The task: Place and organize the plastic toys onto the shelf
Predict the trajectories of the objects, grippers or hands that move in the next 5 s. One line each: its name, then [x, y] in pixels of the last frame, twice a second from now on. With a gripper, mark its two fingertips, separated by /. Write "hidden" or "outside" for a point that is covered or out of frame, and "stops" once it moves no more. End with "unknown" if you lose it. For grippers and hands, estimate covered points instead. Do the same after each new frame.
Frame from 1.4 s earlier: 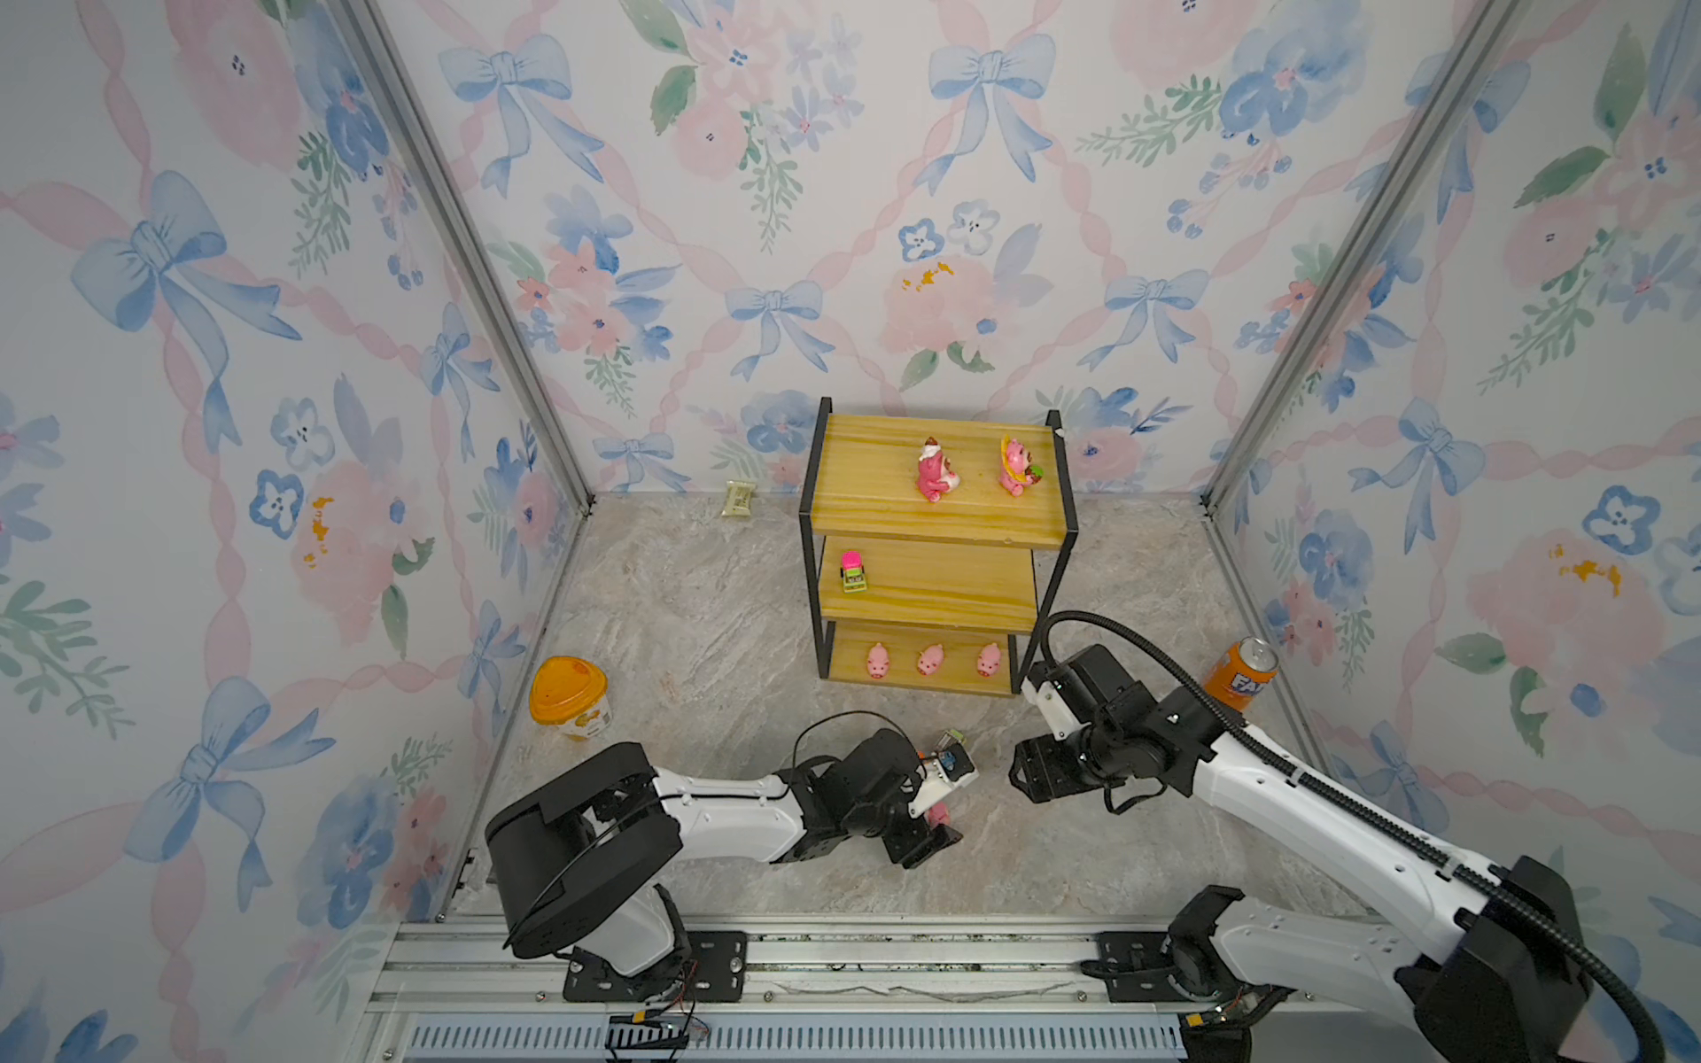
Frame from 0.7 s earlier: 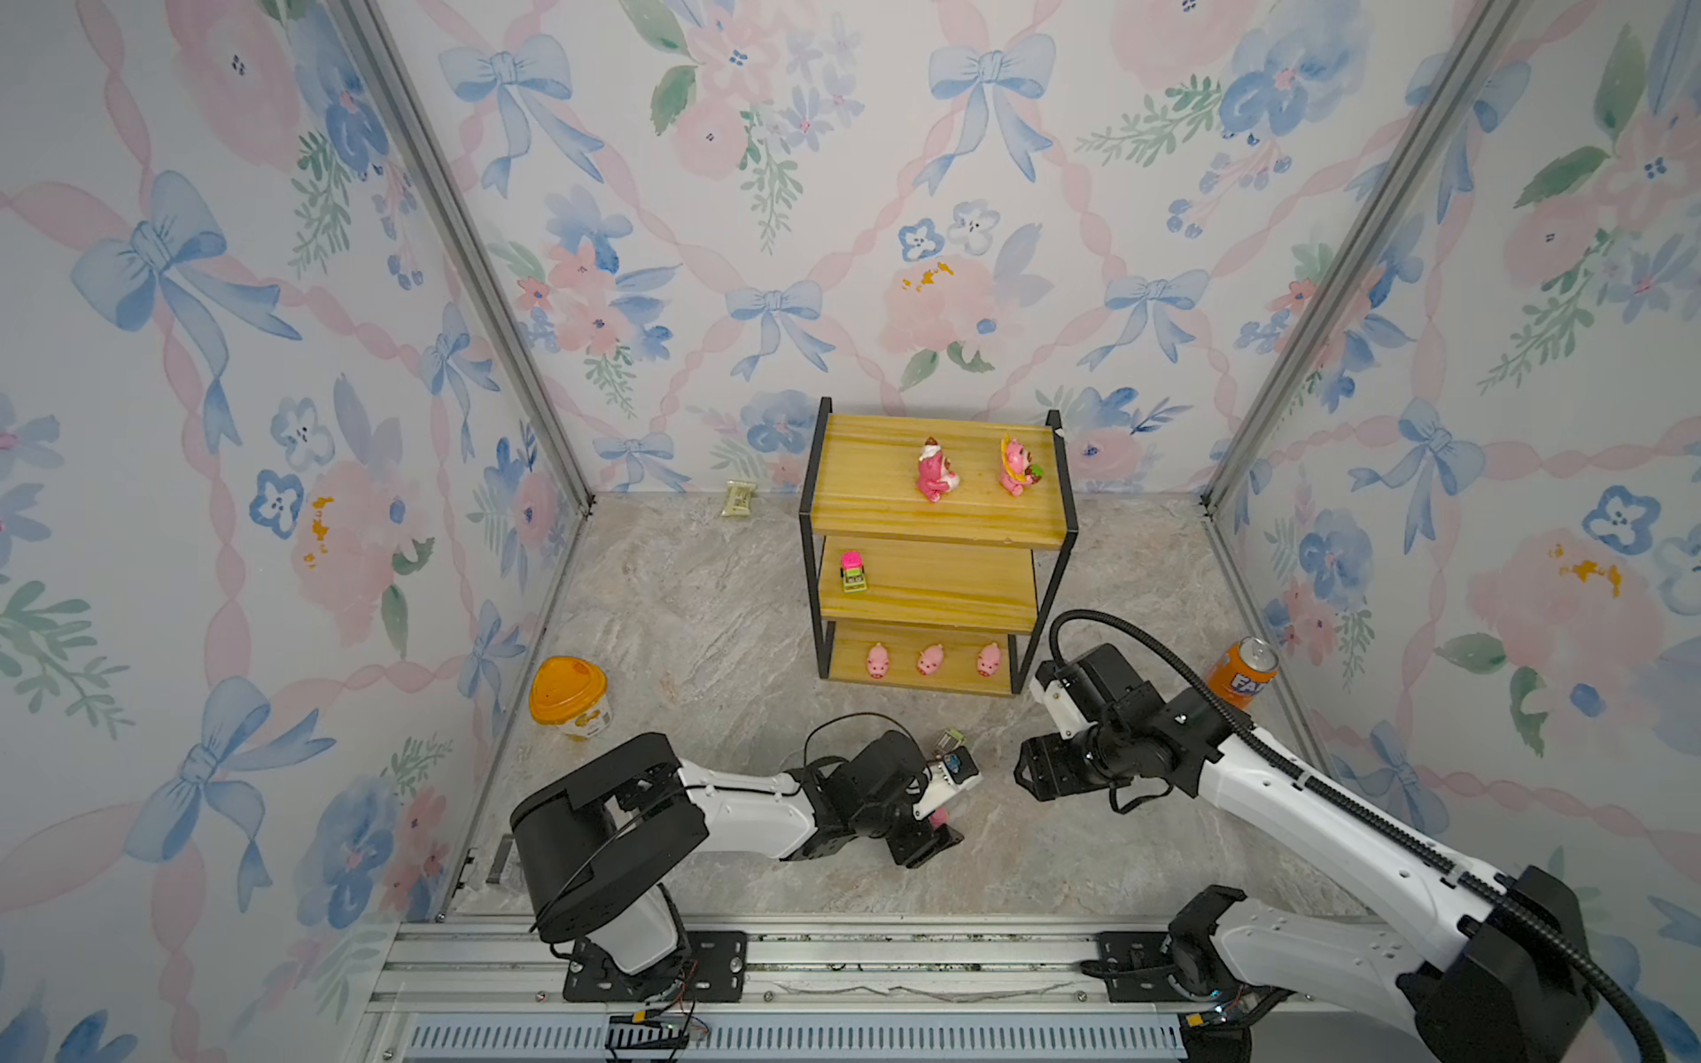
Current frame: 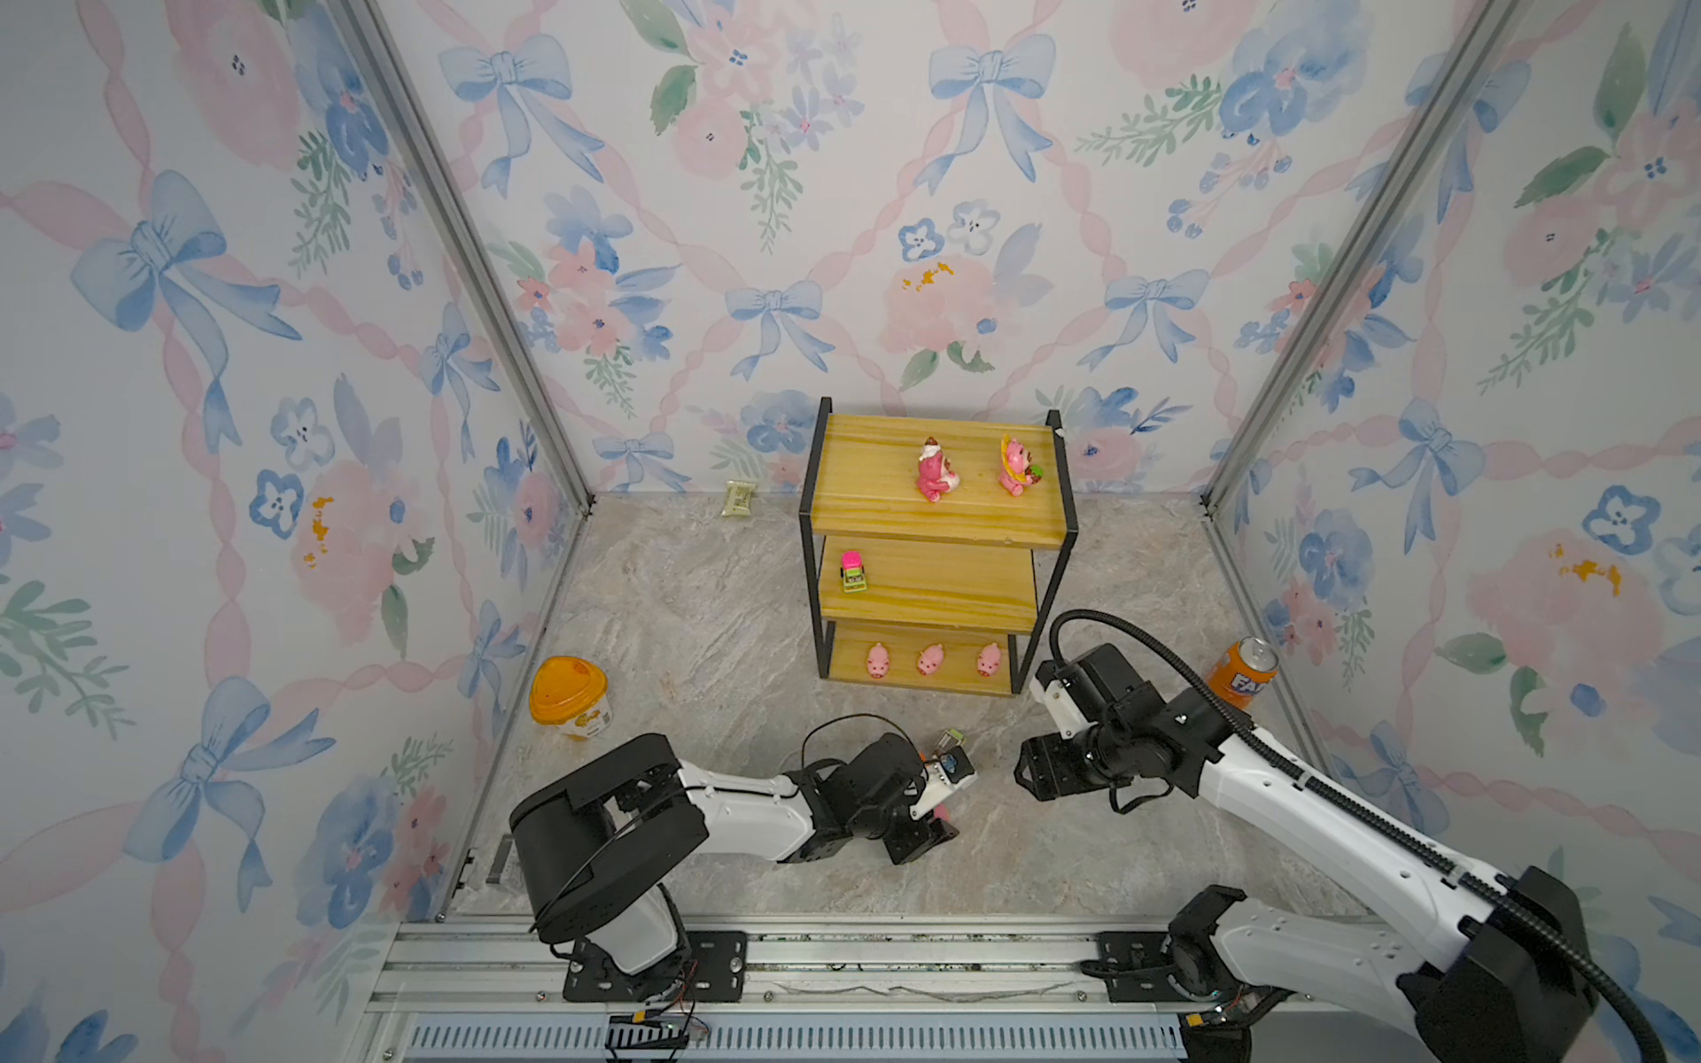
pink round toy figure: [936, 813] [934, 803] [933, 793] hidden hidden hidden hidden hidden hidden [947, 689] [948, 627]
robot's left gripper: [934, 799]/[952, 833] [935, 794]/[951, 824] [933, 774]/[950, 804] [924, 780]/[941, 809] [914, 796]/[931, 824] [913, 796]/[931, 824] [913, 798]/[931, 825] [923, 775]/[942, 802] [926, 747]/[945, 774] [941, 679]/[964, 708] [945, 613]/[968, 645]

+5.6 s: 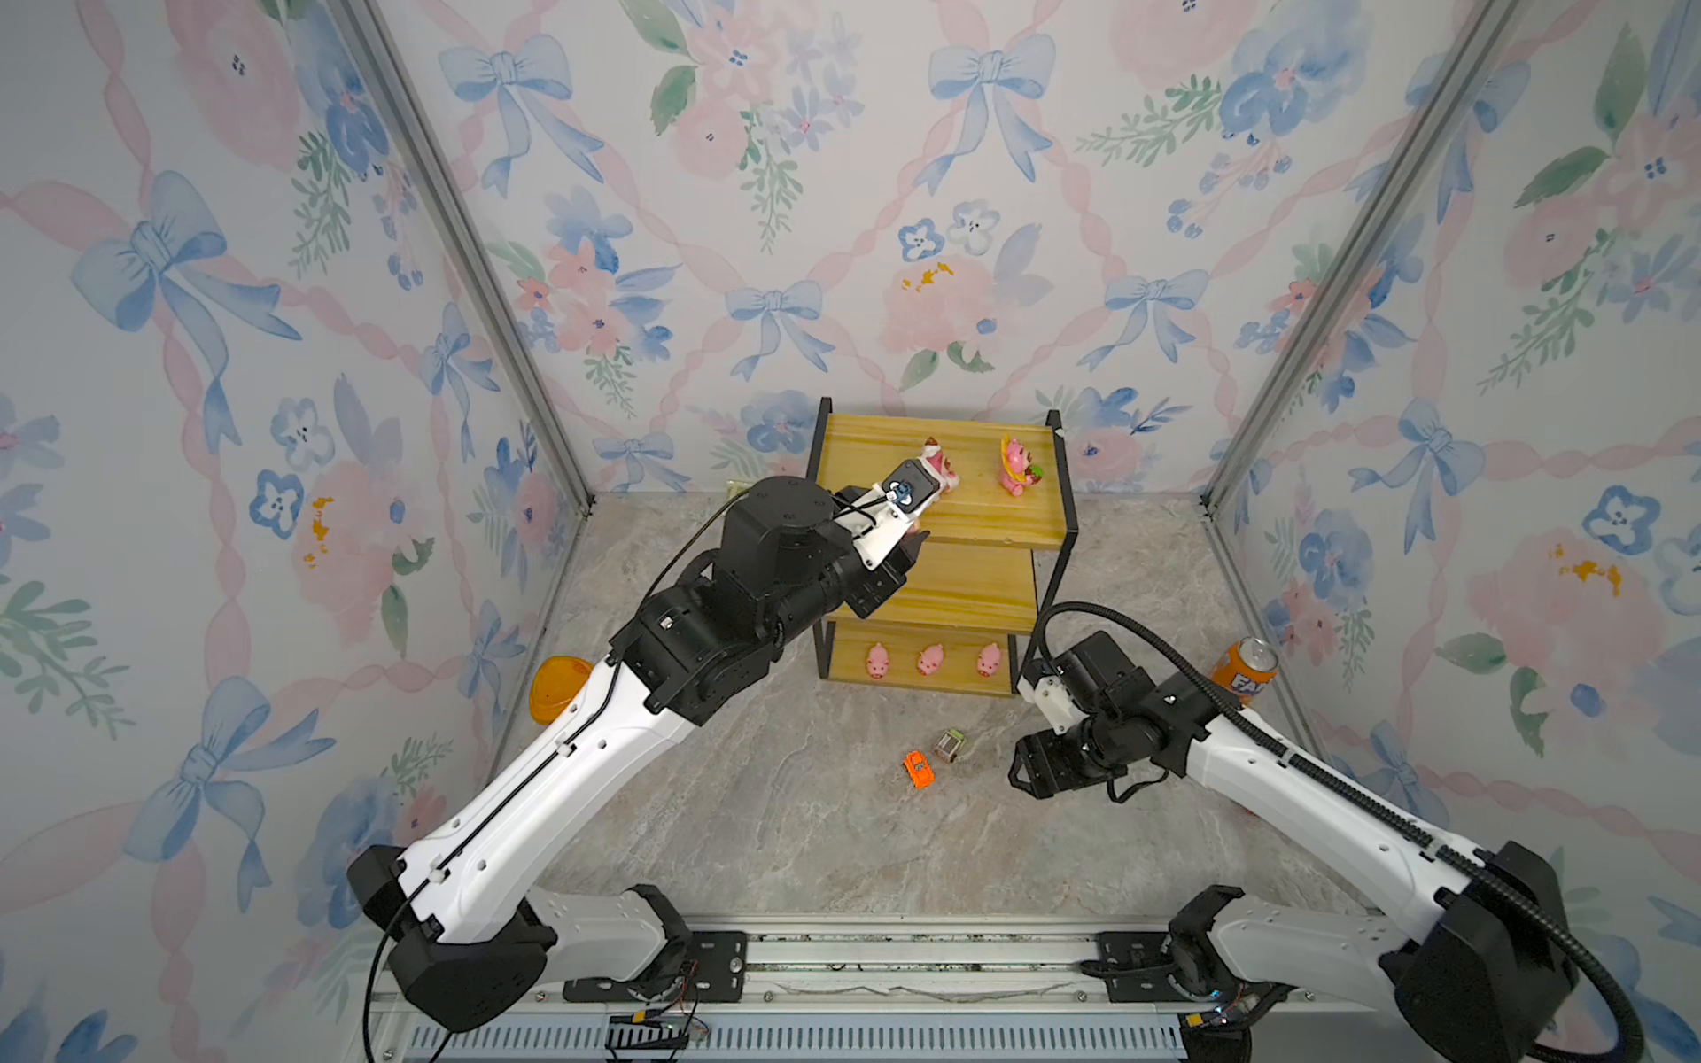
pink round toy figure: [906, 537] [884, 497] [864, 465] [863, 459] [867, 457] [869, 457] [869, 458] stops
robot's left gripper: [891, 499]/[920, 531] [869, 451]/[897, 480] [864, 435]/[890, 462] [863, 436]/[887, 464] [874, 441]/[895, 470] [874, 441]/[895, 470] [870, 438]/[894, 471] [869, 438]/[896, 474] [864, 428]/[897, 467] [860, 418]/[898, 461] [864, 412]/[903, 456]

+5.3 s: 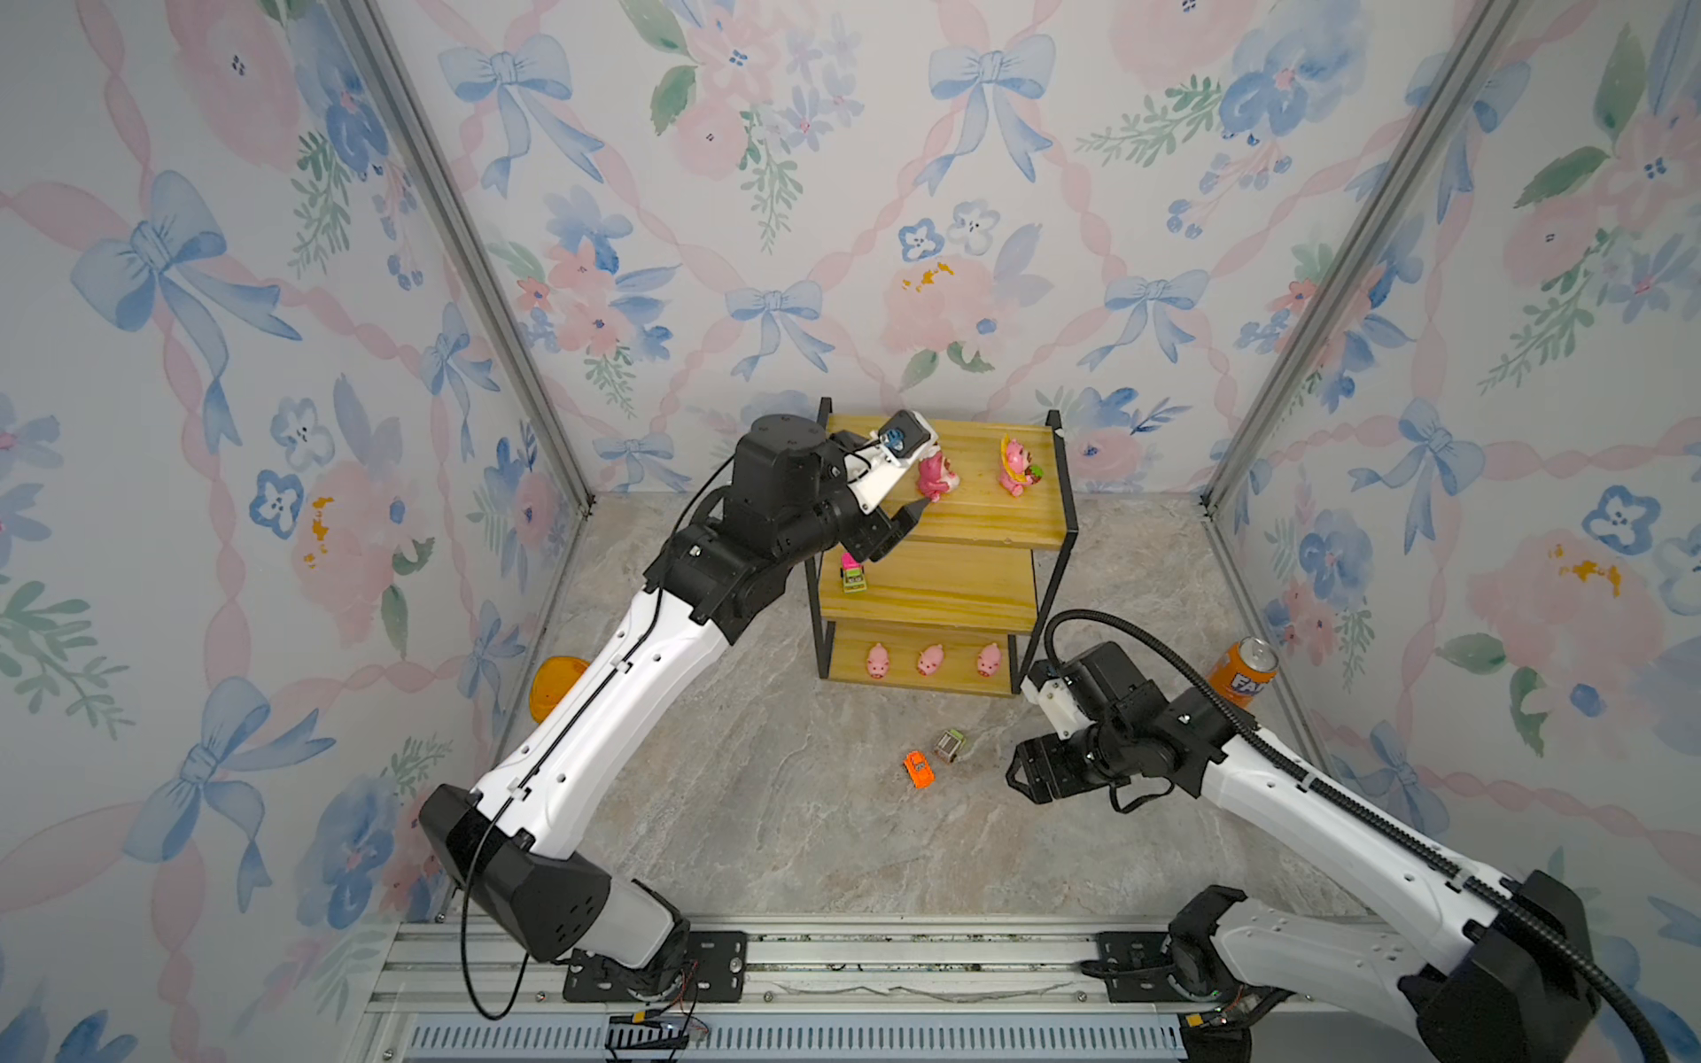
robot's left gripper: [887, 452]/[928, 501] [865, 664]/[906, 702] [891, 750]/[932, 771] [910, 771]/[950, 785] [939, 751]/[980, 758] [942, 766]/[985, 771] [848, 774]/[893, 777] [797, 778]/[843, 783] stops
robot's right gripper: [1008, 781]/[1055, 768] [998, 792]/[1043, 775] [1010, 777]/[1060, 766] [1020, 765]/[1070, 759] [1025, 761]/[1073, 756] [1018, 768]/[1062, 761] [965, 819]/[1002, 799] [902, 803]/[941, 784] stops

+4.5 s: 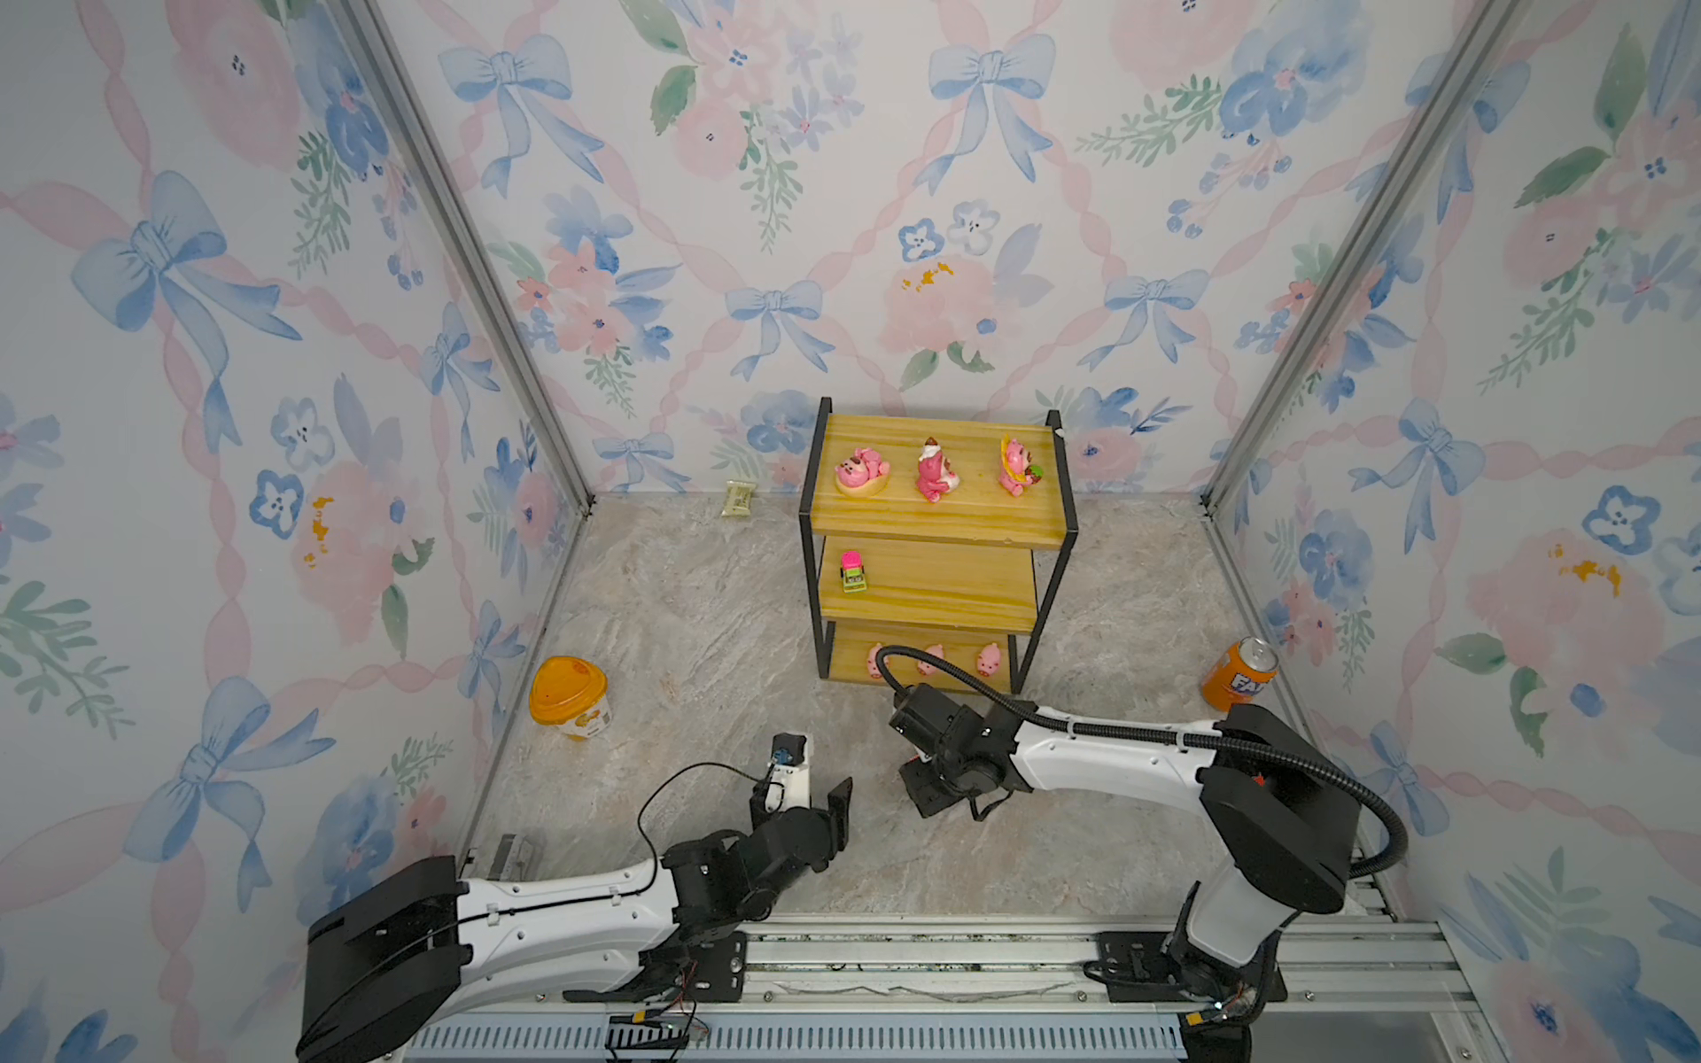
orange toy car: hidden hidden hidden hidden [913, 739] [917, 707] hidden hidden [893, 789] stops
robot's right gripper: [910, 793]/[941, 776] [909, 794]/[936, 778] [911, 790]/[932, 777] [914, 790]/[930, 780] [906, 755]/[922, 744] [914, 729]/[931, 719] [897, 789]/[914, 776] [882, 815]/[911, 788] [898, 826]/[925, 801] [892, 822]/[913, 803] [888, 811]/[907, 794]

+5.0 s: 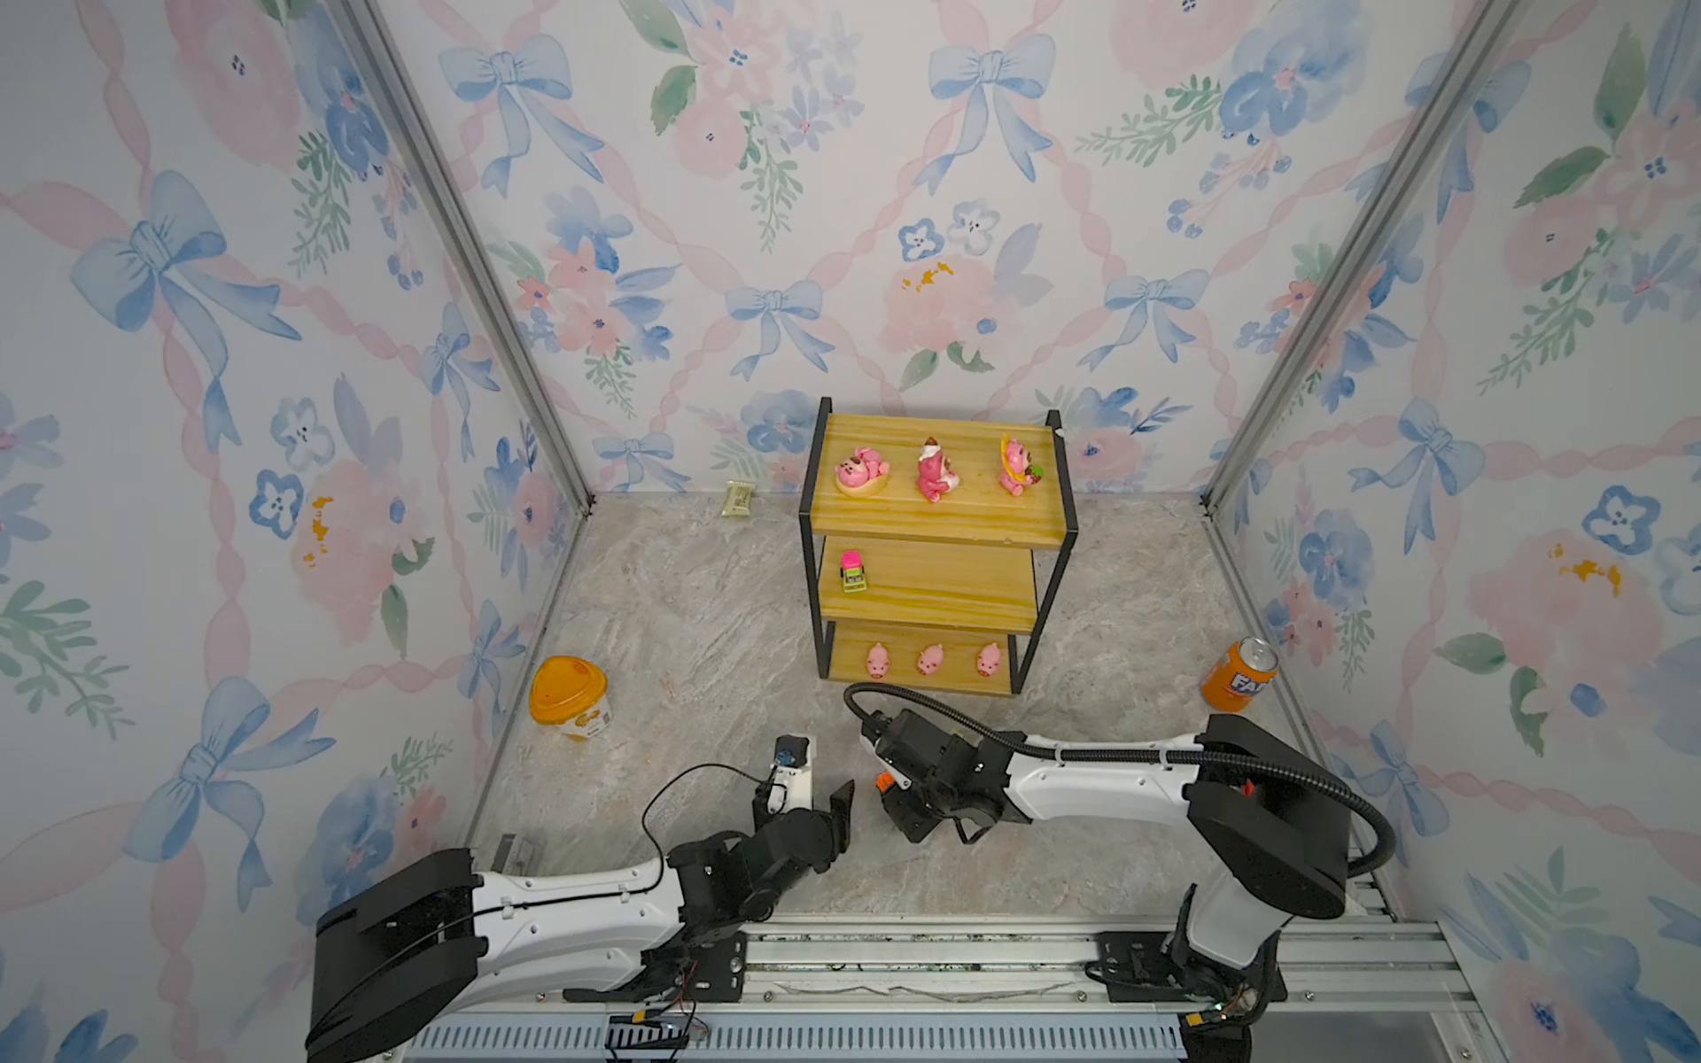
orange toy car: [888, 787] [885, 784] [897, 772] [915, 648] [917, 610] [916, 593] [917, 590] [922, 590] [924, 584] [921, 576] [920, 569]
robot's right gripper: [888, 810]/[906, 793] [886, 802]/[900, 789] [900, 792]/[913, 780] [914, 660]/[929, 649] [909, 627]/[926, 616] [910, 605]/[927, 596] [914, 604]/[931, 596] [919, 601]/[936, 594] [918, 596]/[936, 590] [913, 587]/[930, 582] [913, 581]/[930, 576]

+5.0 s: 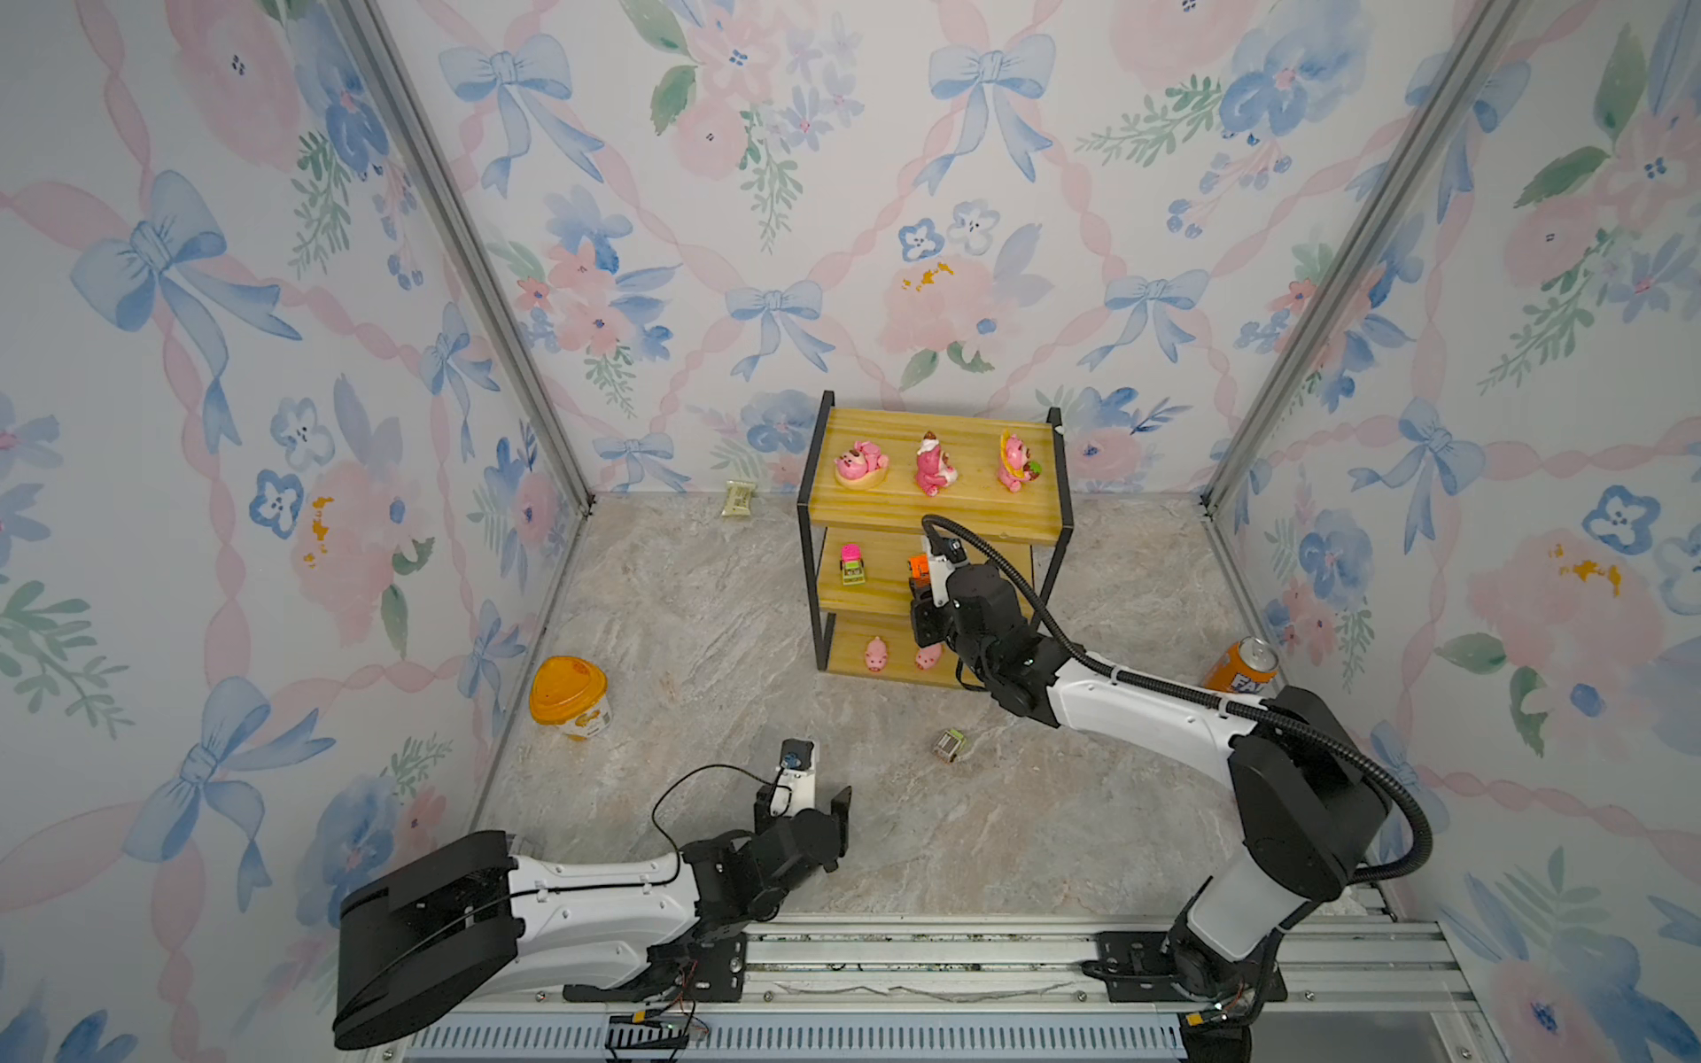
robot's left gripper: [802, 782]/[848, 791] [801, 782]/[848, 791] [801, 781]/[848, 790] [799, 781]/[846, 790] [799, 781]/[846, 790] [798, 783]/[845, 792] [804, 777]/[848, 785] [860, 769]/[899, 781] [915, 770]/[950, 786] stops
robot's right gripper: [914, 581]/[931, 575] [914, 579]/[933, 573] [906, 582]/[925, 575] [897, 586]/[926, 575] [898, 595]/[935, 579] [920, 622]/[961, 604] [946, 678]/[987, 653] [989, 757]/[1018, 746] [996, 757]/[1019, 751] [987, 731]/[1010, 725] [970, 718]/[992, 710]

